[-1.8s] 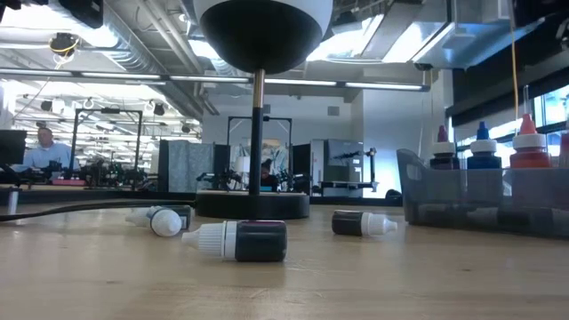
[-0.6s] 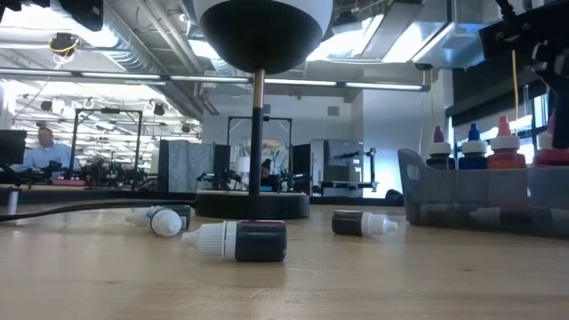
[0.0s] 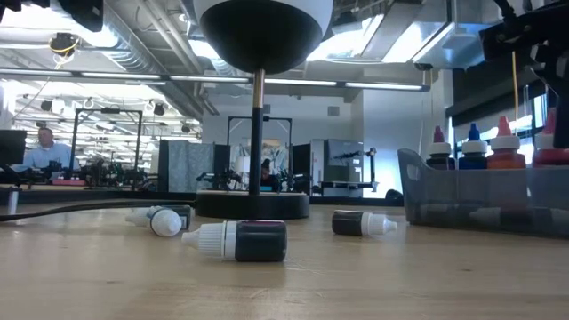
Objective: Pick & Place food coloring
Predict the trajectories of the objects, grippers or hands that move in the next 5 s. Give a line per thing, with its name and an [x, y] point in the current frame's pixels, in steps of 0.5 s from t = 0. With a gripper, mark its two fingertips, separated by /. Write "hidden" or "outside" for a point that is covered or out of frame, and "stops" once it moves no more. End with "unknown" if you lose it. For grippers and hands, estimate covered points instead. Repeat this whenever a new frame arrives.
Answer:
small dark dropper bottle with white cap: [365, 223] [365, 223] [365, 223] [365, 223] [365, 223] [365, 223] [365, 223] [365, 223] [365, 223] [365, 224] [366, 205]
robot's right gripper: [563, 145]/[557, 134] [563, 138]/[557, 125] [507, 102]/[503, 98] [494, 155]/[490, 149] [491, 173]/[490, 165] [494, 173]/[492, 164] [498, 175]/[493, 166] [393, 105]/[394, 110] [367, 155]/[362, 157] [363, 237]/[360, 228] [366, 212]/[363, 209]

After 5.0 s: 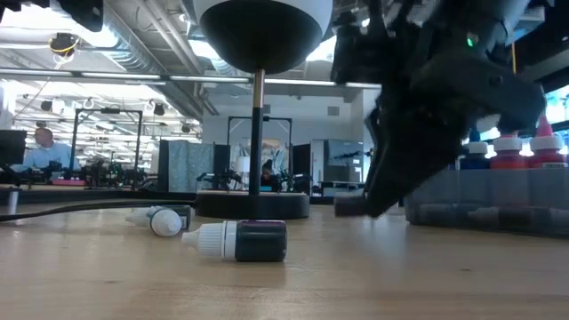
small dark dropper bottle with white cap: [366, 205] [427, 126] [462, 142] [468, 181] [463, 194] [456, 207] [452, 214] stops
small dropper bottle with purple label: [236, 241] [236, 241] [236, 241] [236, 241] [236, 241] [236, 241] [236, 241] [236, 241] [236, 241] [278, 121] [372, 138]
robot's right gripper: [366, 212]/[363, 209] [418, 128]/[416, 125] [467, 146]/[466, 141] [470, 191]/[469, 186] [470, 192]/[469, 185] [441, 146]/[440, 140] [293, 47]/[291, 64] [262, 164]/[258, 168] [258, 253]/[255, 237] [277, 151]/[275, 152] [441, 117]/[444, 116]

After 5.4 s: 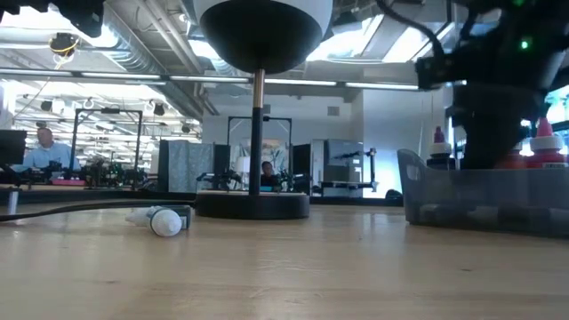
small dropper bottle with purple label: [457, 179] [454, 199] [452, 212] stops
robot's right gripper: [464, 183]/[467, 180] [464, 192]/[466, 188] [446, 151]/[451, 147] [325, 47]/[325, 58] [324, 72]/[317, 84] [325, 127]/[322, 130] [332, 141]/[330, 143] stops

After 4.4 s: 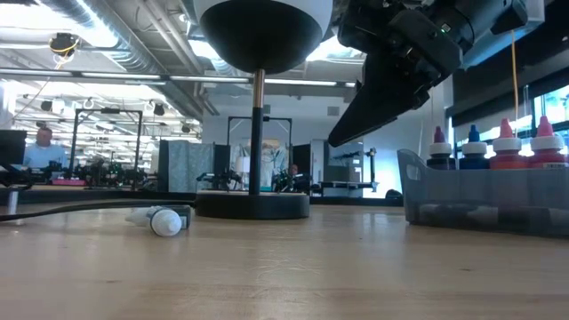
orange Chefmaster food coloring bottle: hidden hidden hidden hidden [239, 37] [273, 109] [271, 159] [278, 164] [280, 161] stops
robot's left gripper: outside outside outside outside [204, 7]/outside [280, 72]/[269, 63] [269, 120]/[257, 112] [274, 134]/[262, 126] [291, 130]/[276, 118] [271, 14]/outside outside
robot's right gripper: [331, 140]/[331, 144] [331, 140]/[331, 144] [331, 140]/[331, 144] [335, 138]/[333, 141] [408, 62]/[396, 77] [455, 89]/[439, 101] [455, 94]/[439, 104] [455, 104]/[439, 114] [454, 103]/[438, 113] [416, 84]/[404, 94] [336, 52]/[320, 63]

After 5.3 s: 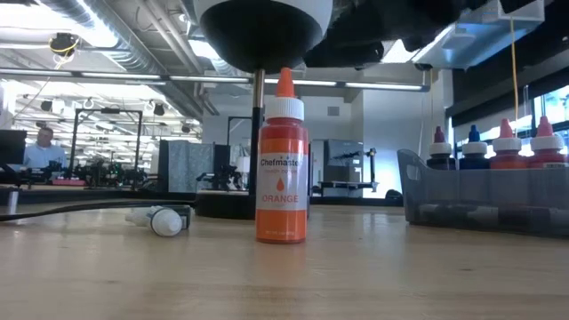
orange Chefmaster food coloring bottle: [283, 164] [283, 164] [283, 164] [283, 164] [283, 164] [338, 79] [506, 68] hidden hidden hidden hidden
robot's right gripper: [327, 41]/[306, 63] [316, 30]/[296, 57] [287, 78]/[264, 99] [294, 109]/[270, 123] [284, 111]/[271, 120] [314, 32]/[304, 47] [501, 29]/[496, 37] outside outside outside [555, 81]/[559, 85]

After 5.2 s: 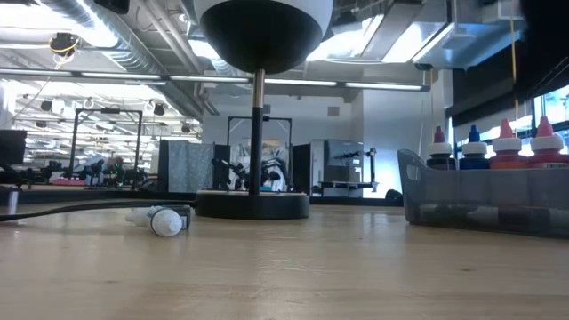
robot's right gripper: [517, 94]/[521, 99] [503, 172]/[511, 157] [501, 162]/[508, 149] [458, 72]/[450, 66] [451, 18]/[442, 40] [426, 30]/[424, 48] [426, 30]/[423, 49] [426, 31]/[423, 49] [427, 31]/[423, 49] [409, 15]/[399, 35] outside

